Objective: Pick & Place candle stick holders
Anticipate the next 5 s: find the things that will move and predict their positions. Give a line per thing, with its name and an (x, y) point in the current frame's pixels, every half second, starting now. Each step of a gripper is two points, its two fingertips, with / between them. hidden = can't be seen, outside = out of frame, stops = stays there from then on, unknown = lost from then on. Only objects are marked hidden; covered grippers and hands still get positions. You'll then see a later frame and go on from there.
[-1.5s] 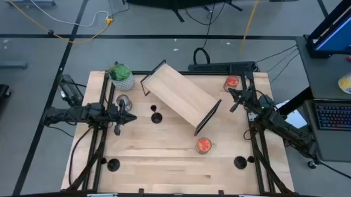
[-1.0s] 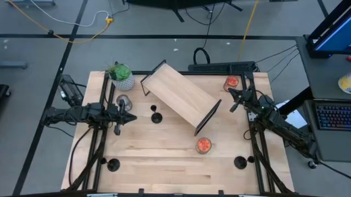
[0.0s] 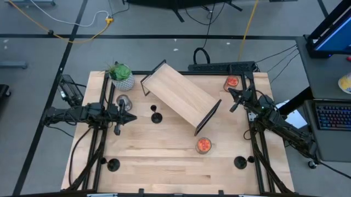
robot's left gripper: (137, 118)/(137, 119) (137, 118)/(137, 119) (137, 118)/(137, 119) (129, 106)/(128, 107) (139, 104)/(139, 105) (154, 117)/(154, 118) (154, 111)/(154, 116) (138, 107)/(141, 114) (128, 94)/(136, 104) (123, 94)/(132, 103) (124, 95)/(134, 103)

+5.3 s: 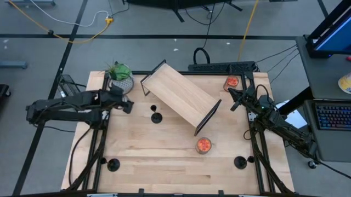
silver glass candle holder: (124, 103) hidden hidden hidden hidden hidden hidden hidden (151, 91) (164, 92) (165, 94)
robot's left gripper: (124, 97)/(135, 103) (125, 101)/(136, 109) (125, 101)/(134, 110) (127, 103)/(130, 106) (129, 105)/(129, 105) (127, 108)/(127, 108) (127, 109)/(127, 109) (132, 97)/(132, 97) (155, 93)/(155, 93) (164, 93)/(164, 93) (164, 96)/(164, 96)
robot's right gripper: (228, 89)/(228, 89) (228, 89)/(228, 89) (228, 89)/(228, 89) (228, 89)/(228, 89) (228, 88)/(228, 88) (229, 88)/(229, 88) (231, 86)/(231, 86) (229, 87)/(229, 87) (214, 86)/(214, 86) (185, 93)/(185, 90) (175, 99)/(174, 88)

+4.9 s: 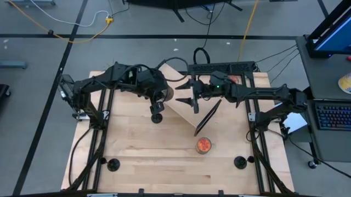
silver glass candle holder: (165, 94) (167, 95) (169, 97) (171, 100) (172, 100) (176, 94) (179, 89) (183, 85) (188, 90) (193, 94) (197, 98)
robot's left gripper: (164, 95)/(164, 95) (165, 98)/(165, 98) (170, 101)/(170, 101) (175, 104)/(175, 104) (175, 104)/(175, 104) (173, 103)/(173, 103) (171, 95)/(172, 101) (165, 91)/(167, 97) stops
robot's right gripper: (175, 98)/(175, 88) (169, 100)/(169, 86) (168, 103)/(168, 89) (168, 105)/(168, 92) (165, 108)/(164, 95) (165, 107)/(165, 95) (165, 100)/(168, 89) (177, 91)/(184, 81) (190, 104)/(196, 94) (192, 105)/(200, 95) (197, 106)/(204, 96)

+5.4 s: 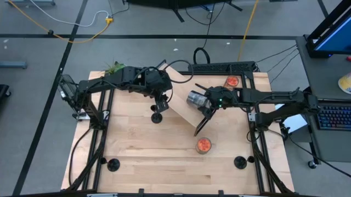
robot's left gripper: (166, 91)/(168, 97) (176, 95)/(178, 100) (181, 97)/(183, 101) (185, 98)/(187, 101) (186, 97)/(188, 101) (188, 100)/(190, 103) (188, 101)/(188, 101) (188, 100)/(189, 101) (190, 100)/(190, 103) (190, 102)/(190, 103) (193, 102)/(192, 103)
robot's right gripper: (197, 108)/(204, 98) (199, 108)/(206, 98) (198, 109)/(205, 99) (197, 109)/(204, 100) (196, 110)/(202, 101) (195, 110)/(202, 100) (195, 110)/(202, 100) (195, 110)/(201, 100) (192, 111)/(199, 102) (192, 110)/(198, 101) (190, 109)/(196, 100)

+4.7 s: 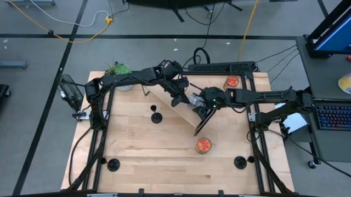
silver glass candle holder: (197, 101) (196, 100) (195, 100) (194, 99) (194, 99) (194, 98) (194, 97) (195, 97) (197, 95) (199, 94) (200, 94)
robot's left gripper: (190, 103)/(190, 103) (192, 103)/(192, 103) (192, 103)/(192, 103) (188, 100)/(188, 100) (188, 101)/(188, 101) (190, 104)/(190, 104) (190, 105)/(190, 105) (187, 99)/(187, 103) (177, 92)/(178, 98) (170, 96)/(171, 101) (160, 93)/(162, 98)
robot's right gripper: (192, 110)/(198, 101) (189, 109)/(196, 100) (189, 109)/(196, 100) (189, 108)/(196, 100) (188, 106)/(195, 97) (188, 106)/(194, 96) (187, 107)/(192, 98) (188, 105)/(194, 97) (190, 98)/(198, 91) (193, 97)/(202, 91) (190, 98)/(199, 92)

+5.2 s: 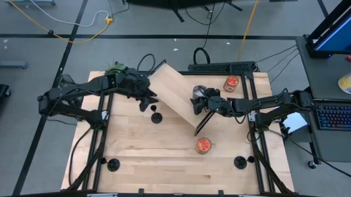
silver glass candle holder: (200, 94) (201, 96) (201, 103) stops
robot's right gripper: (190, 99)/(200, 92) (191, 98)/(200, 92) (192, 101)/(199, 93) (196, 98)/(202, 89) (196, 90)/(201, 83) (210, 75)/(219, 69) (227, 67)/(238, 66) (227, 71)/(238, 73) (228, 77)/(238, 80) (231, 79)/(241, 83) (233, 84)/(239, 85)

